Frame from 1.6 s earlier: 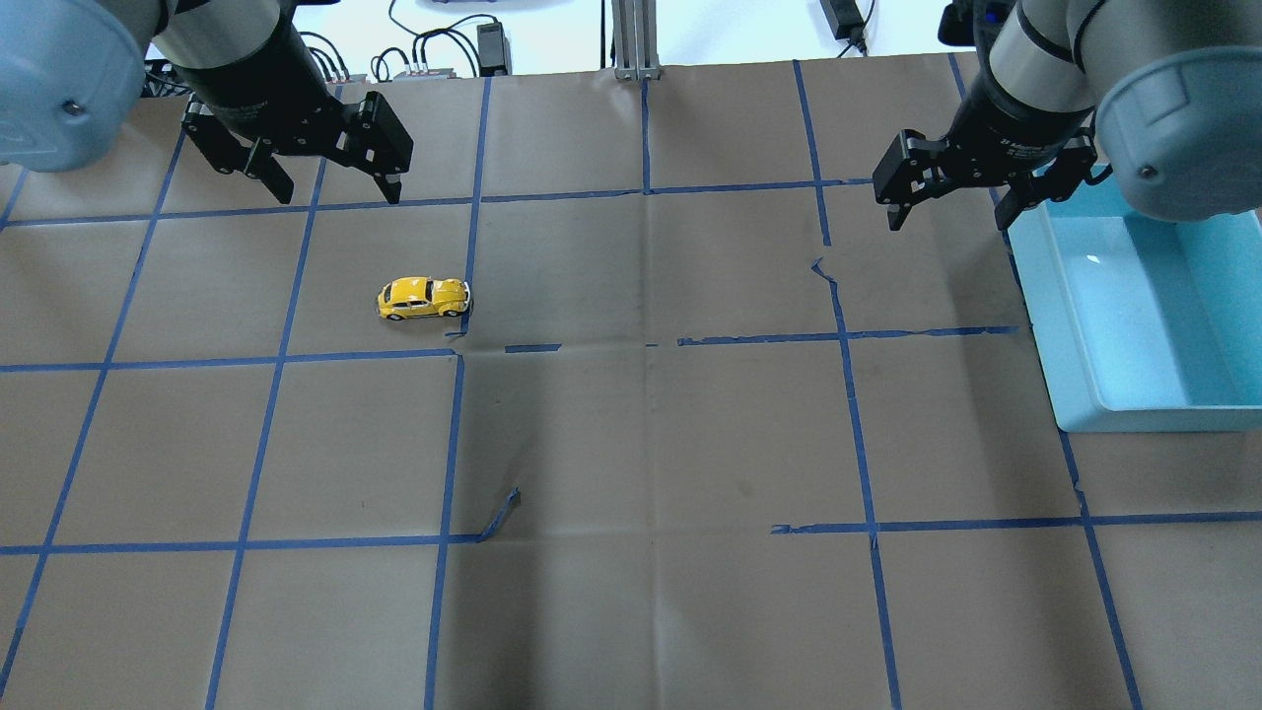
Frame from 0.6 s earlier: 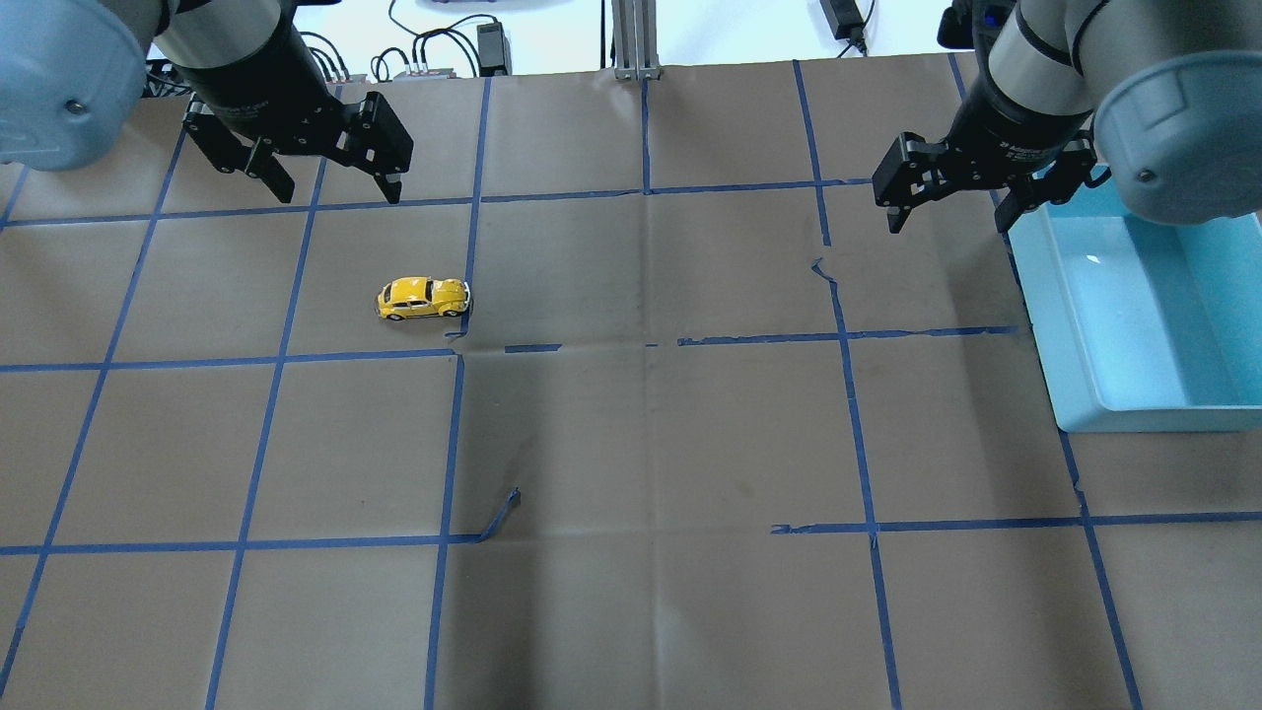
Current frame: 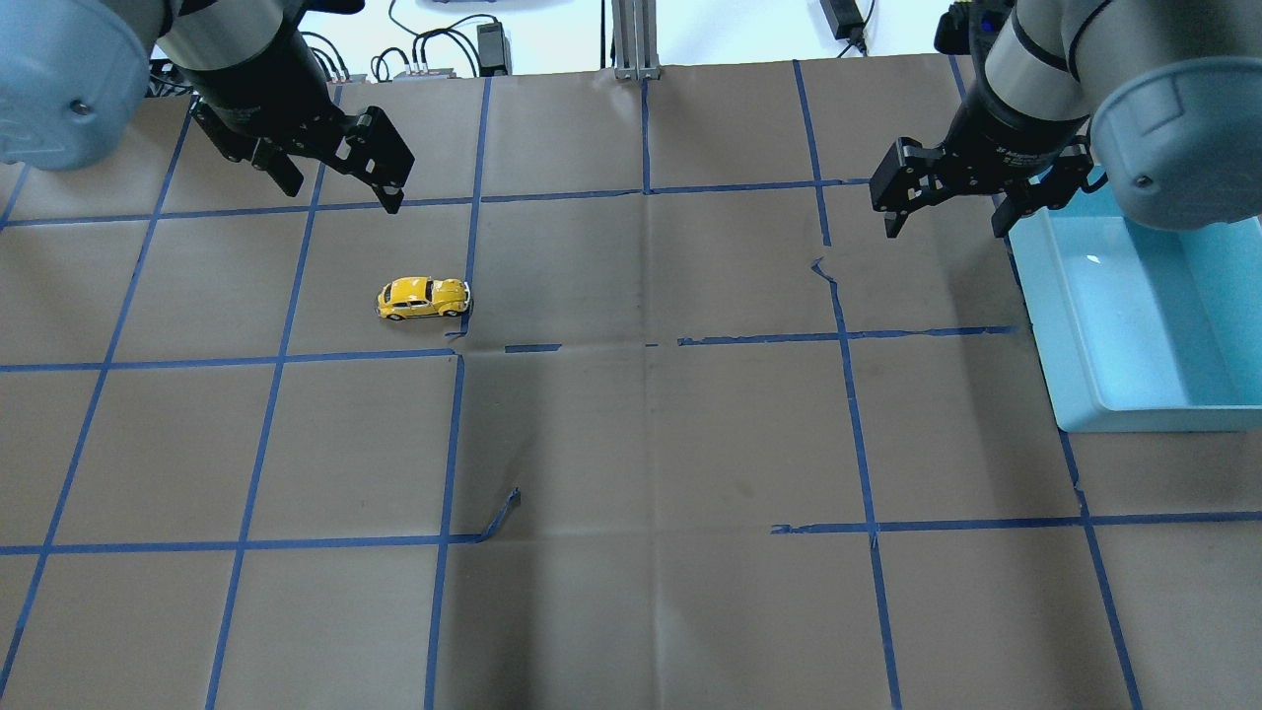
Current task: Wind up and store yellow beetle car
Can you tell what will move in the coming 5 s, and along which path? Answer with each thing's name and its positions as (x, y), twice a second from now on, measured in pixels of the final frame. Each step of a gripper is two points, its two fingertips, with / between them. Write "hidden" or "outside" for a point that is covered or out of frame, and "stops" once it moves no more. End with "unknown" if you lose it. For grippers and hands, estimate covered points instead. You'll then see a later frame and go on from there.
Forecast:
yellow beetle toy car: (424, 298) (424, 298) (424, 298) (424, 298) (424, 298) (424, 298) (424, 296) (428, 289) (442, 268) (450, 283) (450, 293)
robot's left gripper: (305, 191)/(394, 205) (331, 183)/(394, 226) (384, 190)/(414, 243) (393, 207)/(387, 263) (406, 233)/(394, 289) (415, 256)/(405, 310) (417, 262)/(409, 308) (414, 269)/(410, 294) (428, 252)/(427, 277) (441, 266)/(440, 291) (439, 274)/(438, 299)

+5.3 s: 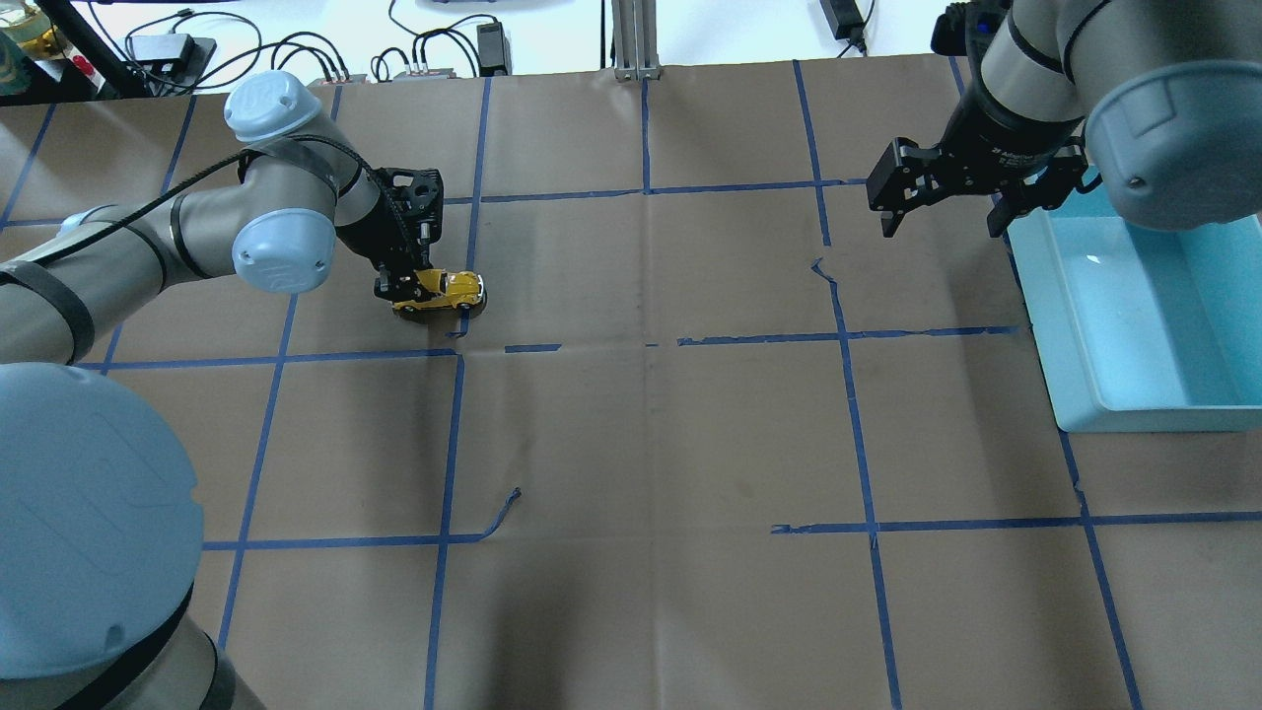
yellow beetle toy car: (438, 292) (428, 292) (416, 292) (409, 292) (402, 292) (392, 292) (387, 292) (384, 292) (383, 292) (373, 292) (366, 292)
robot's left gripper: (428, 275)/(427, 300) (418, 276)/(417, 300) (406, 276)/(405, 300) (396, 276)/(396, 300) (392, 276)/(392, 300) (383, 277)/(381, 301) (373, 277)/(372, 301) (371, 277)/(370, 301) (371, 277)/(370, 301) (361, 275)/(360, 300) (353, 276)/(352, 301)

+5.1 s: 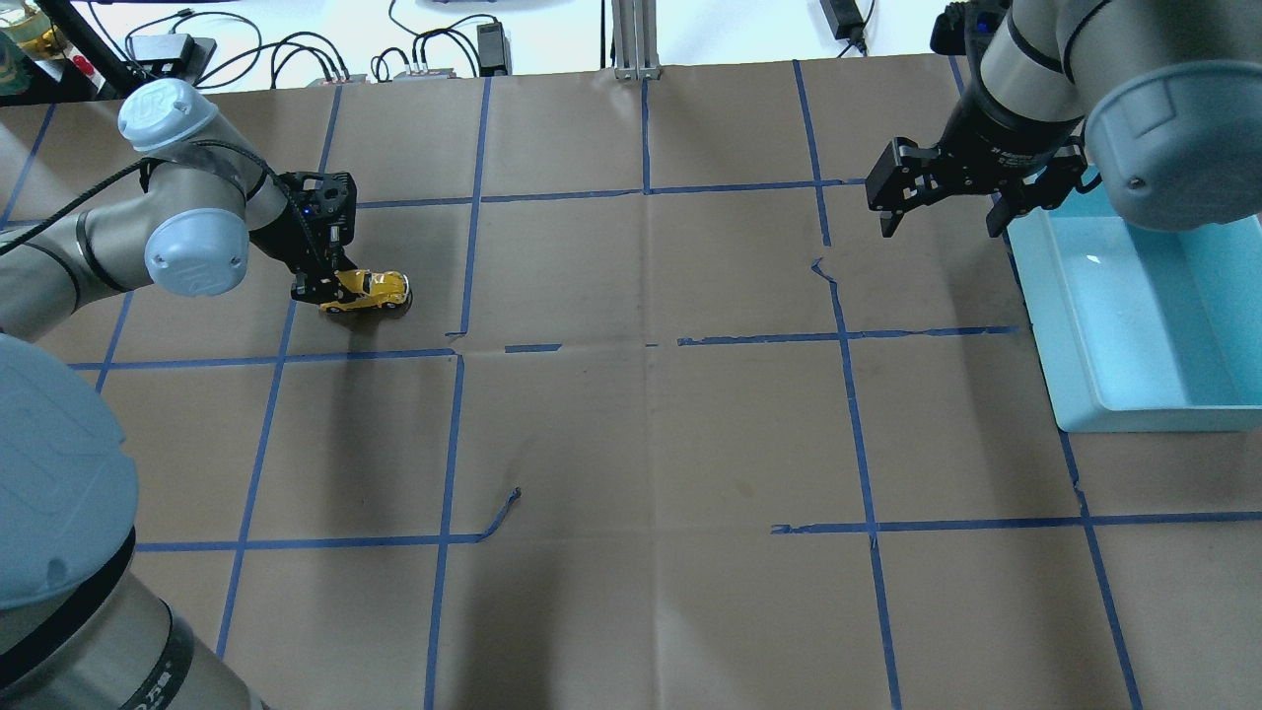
yellow beetle toy car: (365, 292) (357, 293) (349, 294) (349, 294) (347, 294) (345, 294) (334, 295) (329, 296) (323, 296) (316, 296) (330, 294)
robot's left gripper: (352, 277)/(351, 301) (344, 278)/(342, 302) (339, 280)/(337, 304) (338, 279)/(335, 304) (337, 280)/(334, 304) (334, 280)/(331, 304) (324, 281)/(321, 306) (321, 281)/(318, 306) (311, 283)/(308, 307) (305, 284)/(301, 308) (303, 272)/(298, 312)

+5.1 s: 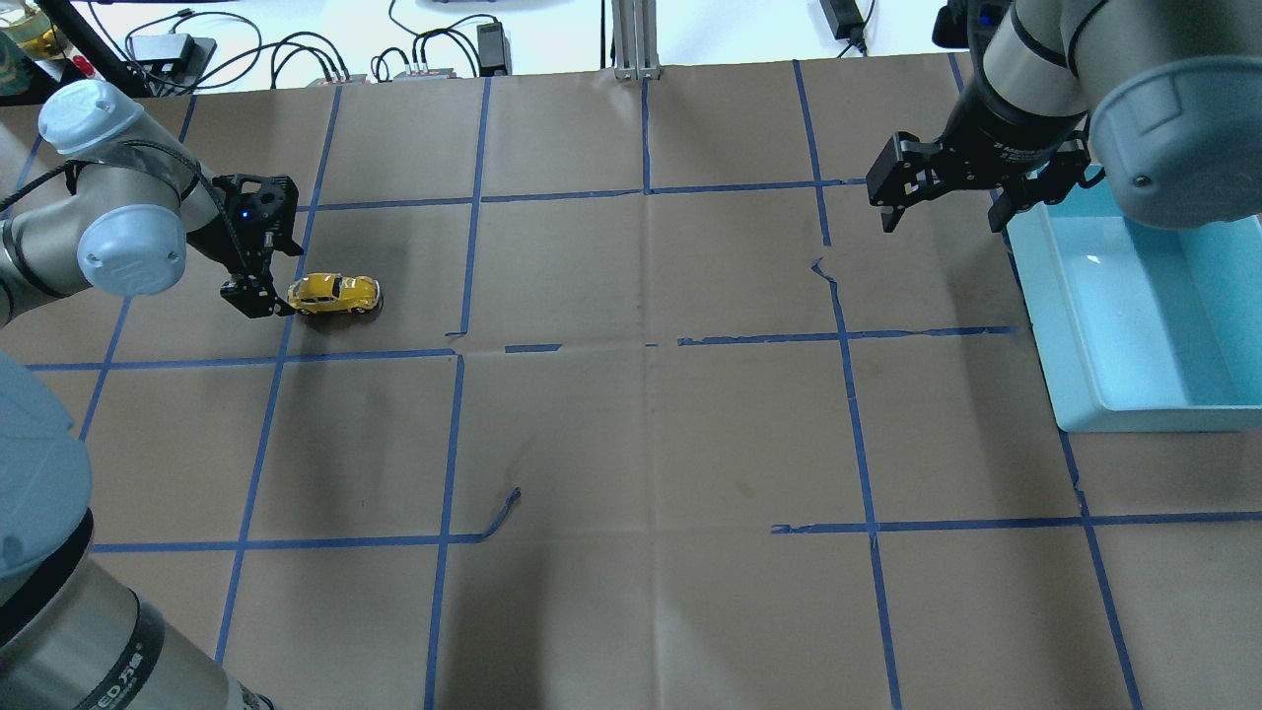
yellow beetle toy car: (335, 294) (450, 291) (653, 281) (897, 267) (955, 261) stops
robot's left gripper: (301, 264)/(295, 312) (336, 232)/(346, 289) (350, 224)/(408, 270) (313, 242)/(404, 261) (288, 239)/(386, 244) (285, 238)/(383, 243) (278, 243)/(377, 247) stops
robot's right gripper: (891, 223)/(989, 224) (890, 222)/(988, 223) (892, 220)/(990, 221) (890, 224)/(988, 224) (889, 227)/(987, 225) (894, 244)/(976, 211) (913, 265)/(949, 196) (985, 256)/(979, 180) (1010, 251)/(989, 182) (1017, 261)/(993, 199) (1002, 270)/(982, 211)

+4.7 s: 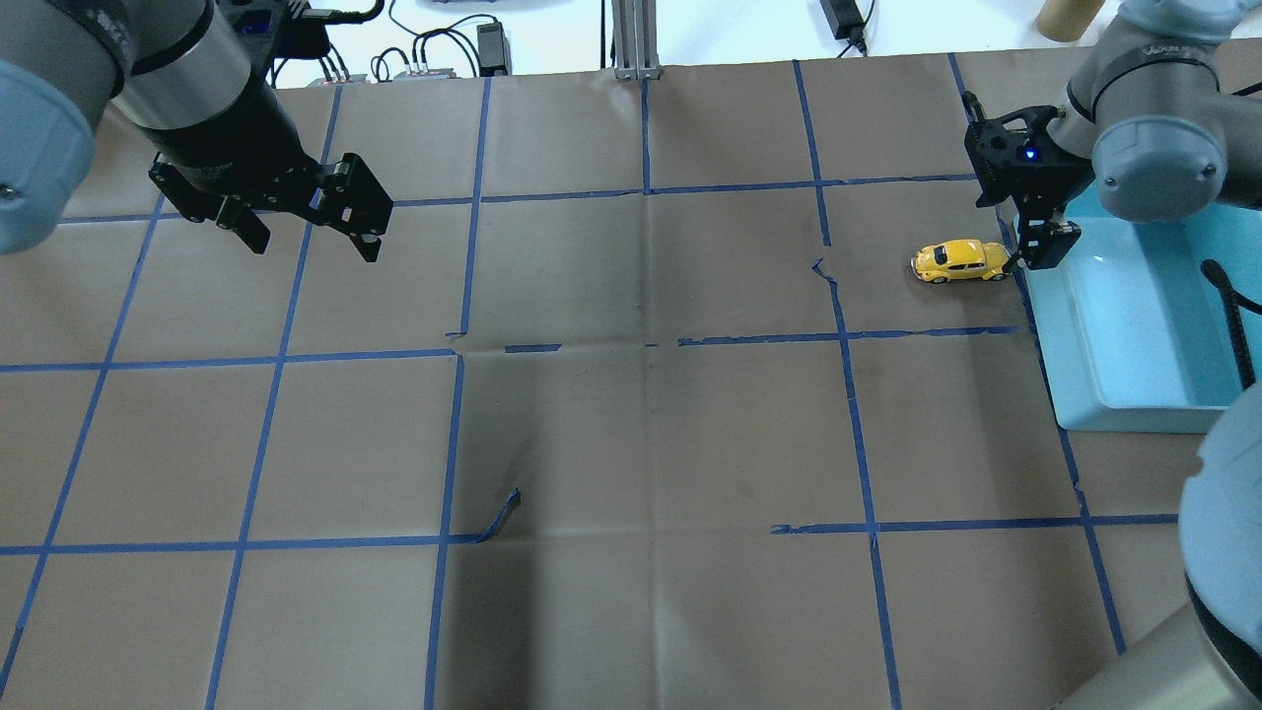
yellow beetle toy car: (962, 260) (962, 260) (962, 260) (962, 260) (962, 260) (962, 259) (961, 250) (949, 222) (970, 201) (1046, 200) (1158, 211)
robot's right gripper: (1010, 267)/(986, 207) (999, 269)/(982, 211) (997, 274)/(983, 217) (984, 276)/(970, 220) (972, 279)/(958, 223) (966, 276)/(955, 233) (964, 267)/(957, 238) (941, 232)/(936, 200) (953, 212)/(955, 180) (1043, 197)/(1062, 169) (1167, 198)/(1203, 180)

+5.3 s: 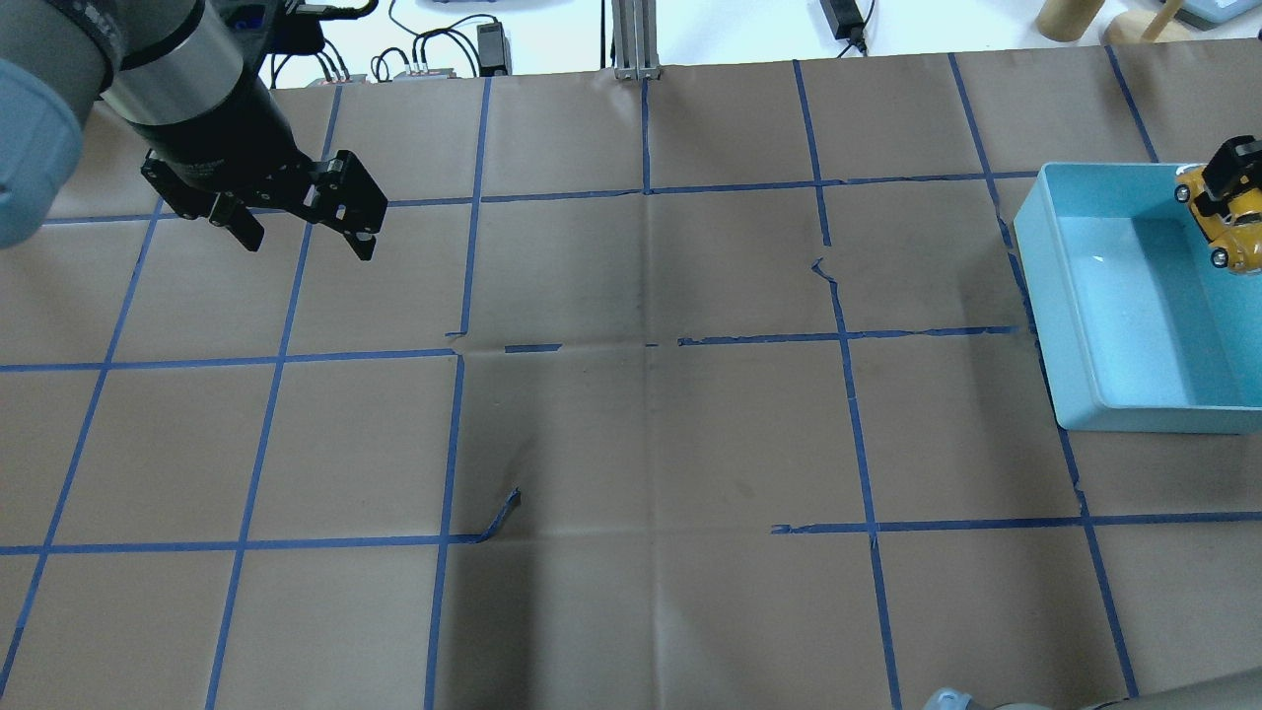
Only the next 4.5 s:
yellow beetle toy car: (1223, 217) (1200, 247) (1178, 277) (1155, 303) (1148, 325) (1137, 335) stops
robot's right gripper: (1205, 206)/(1248, 199) (1197, 232)/(1242, 239) (1167, 258)/(1210, 262) (1138, 291)/(1177, 291) (1132, 310)/(1169, 309) (1132, 318)/(1176, 318) (1127, 299)/(1201, 299) (1175, 257)/(1260, 258) (1190, 220)/outside (1106, 174)/(1215, 185)

